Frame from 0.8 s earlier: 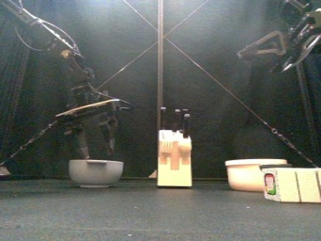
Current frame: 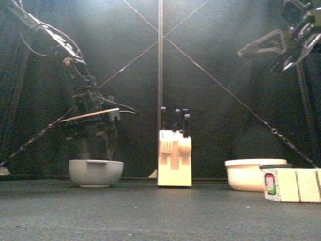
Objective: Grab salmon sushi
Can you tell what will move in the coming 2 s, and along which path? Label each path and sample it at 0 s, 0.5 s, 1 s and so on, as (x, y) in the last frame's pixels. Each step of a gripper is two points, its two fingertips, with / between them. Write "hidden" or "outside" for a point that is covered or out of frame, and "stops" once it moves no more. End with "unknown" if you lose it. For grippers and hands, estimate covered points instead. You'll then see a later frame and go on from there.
left gripper: (89, 171)/(109, 168) (89, 176)/(106, 174) (86, 179)/(102, 178) stops

